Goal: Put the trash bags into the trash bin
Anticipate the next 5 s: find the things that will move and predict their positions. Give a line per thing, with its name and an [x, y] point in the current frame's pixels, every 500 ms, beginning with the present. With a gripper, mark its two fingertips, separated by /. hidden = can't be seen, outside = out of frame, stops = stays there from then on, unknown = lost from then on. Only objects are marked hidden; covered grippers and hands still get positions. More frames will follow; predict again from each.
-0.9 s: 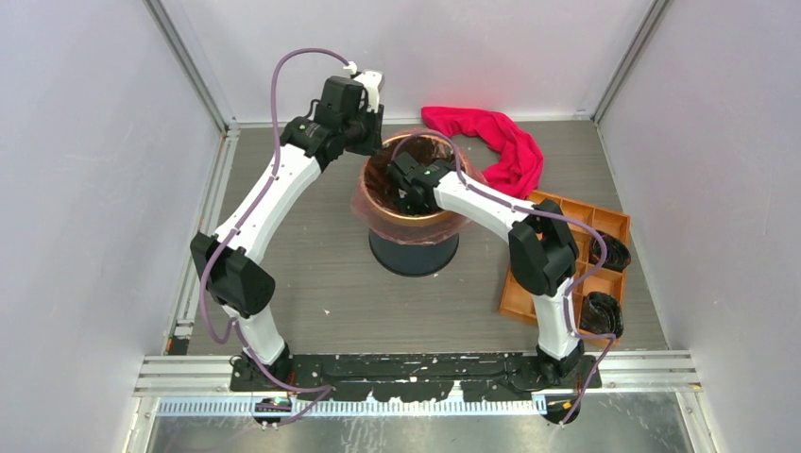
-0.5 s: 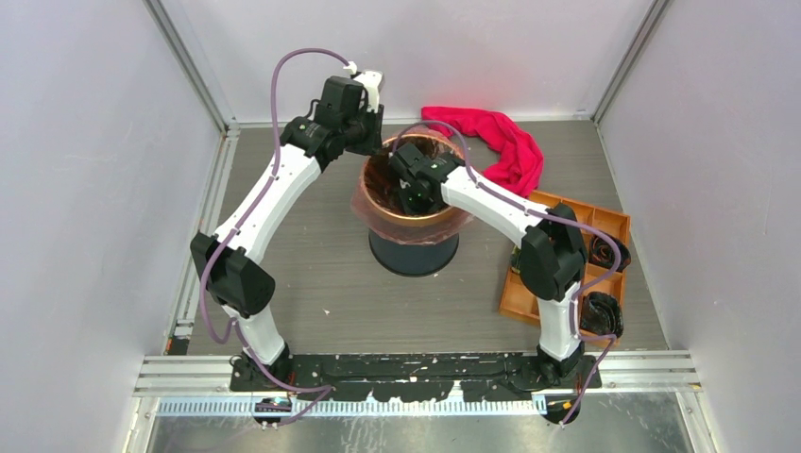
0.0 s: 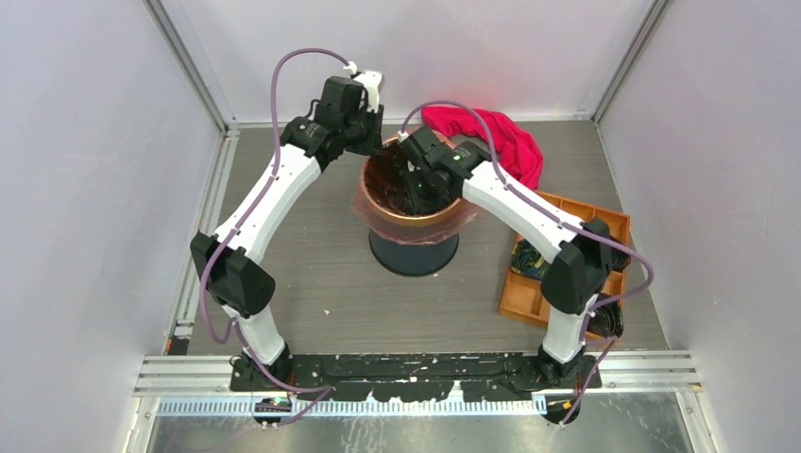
robot's left gripper: [372, 142]/[380, 143] [372, 142]/[380, 143] [372, 142]/[380, 144] [369, 141]/[382, 143] [325, 143]/[348, 137] [338, 187]/[339, 186] [364, 194]/[364, 194] [364, 193]/[365, 193] [359, 189]/[362, 187] [341, 185]/[353, 179] [327, 191]/[354, 185]
robot's right gripper: [415, 212]/[424, 210] [449, 167]/[464, 167] [450, 153]/[472, 153] [464, 163]/[502, 171] [496, 161]/[521, 176] [497, 178]/[505, 184] [467, 189]/[473, 193] [473, 179]/[481, 186] [486, 175]/[496, 184] [489, 172]/[513, 192] [496, 173]/[525, 193]

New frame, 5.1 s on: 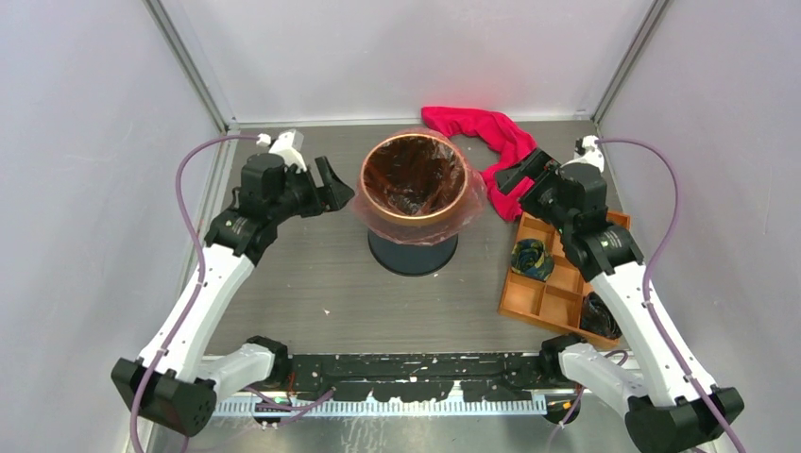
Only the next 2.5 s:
robot's left gripper: [324, 196]/[352, 191] [312, 221]/[347, 220] [308, 225]/[343, 224] stops
robot's right gripper: [498, 174]/[527, 194] [509, 192]/[541, 211] [513, 198]/[544, 217] stops

